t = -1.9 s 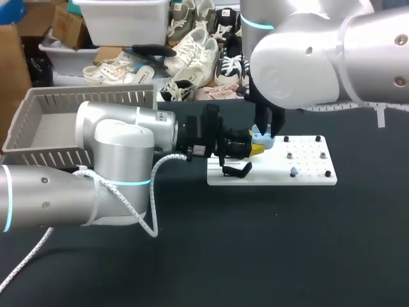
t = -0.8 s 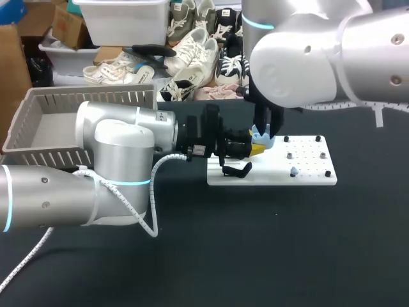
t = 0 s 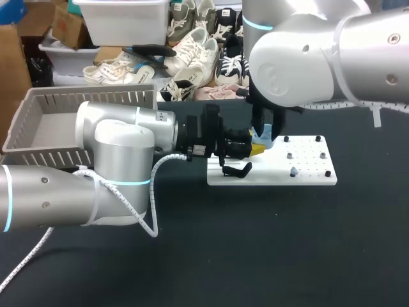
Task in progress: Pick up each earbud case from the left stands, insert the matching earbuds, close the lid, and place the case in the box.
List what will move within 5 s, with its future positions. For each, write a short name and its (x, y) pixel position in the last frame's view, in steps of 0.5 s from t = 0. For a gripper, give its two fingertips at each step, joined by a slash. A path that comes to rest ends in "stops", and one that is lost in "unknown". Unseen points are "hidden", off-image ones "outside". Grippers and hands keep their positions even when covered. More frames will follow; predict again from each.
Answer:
robot's right gripper: (264, 136)/(273, 139) (261, 133)/(277, 138) (276, 153)/(293, 157) (290, 162)/(305, 168) (288, 166)/(303, 172) (288, 167)/(303, 173) (288, 169)/(302, 175) (289, 170)/(301, 175) (290, 170)/(300, 175) (290, 172)/(299, 176) (292, 173)/(298, 175)

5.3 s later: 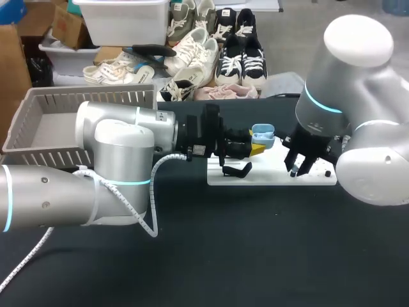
light blue earbud: (295, 169) (301, 166) (297, 153) (282, 139) (267, 130) (263, 131) stops
robot's right gripper: (293, 170)/(298, 173) (299, 167)/(305, 169) (297, 159)/(303, 158) (284, 134)/(291, 133) (262, 130)/(268, 129) (260, 131)/(266, 129) (260, 133)/(266, 132) (260, 133)/(266, 132) (259, 134)/(265, 133) (259, 131)/(265, 130) (259, 131)/(265, 130)

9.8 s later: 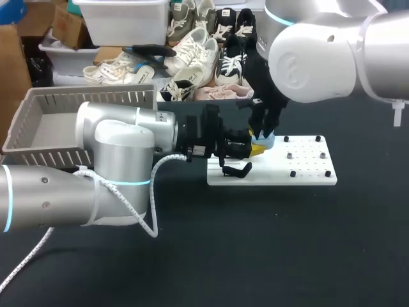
light blue earbud case: (263, 137) (263, 137) (263, 137) (263, 137) (263, 137) (263, 137) (263, 139) (263, 139) (248, 131) (205, 124) (152, 116)
robot's left gripper: (262, 140)/(264, 148) (262, 140)/(263, 148) (262, 140)/(263, 148) (262, 140)/(263, 148) (262, 140)/(263, 148) (262, 140)/(263, 148) (262, 140)/(263, 148) (262, 140)/(263, 148) (249, 131)/(250, 140) (204, 125)/(207, 134) (144, 116)/(147, 124)
robot's right gripper: (258, 137)/(263, 135) (257, 136)/(263, 135) (255, 137)/(264, 134) (258, 117)/(269, 115) (268, 111)/(281, 111) (262, 121)/(274, 121) (264, 125)/(275, 125) (278, 113)/(291, 113) (312, 134)/(325, 136) (317, 145)/(330, 149) (314, 154)/(327, 157)

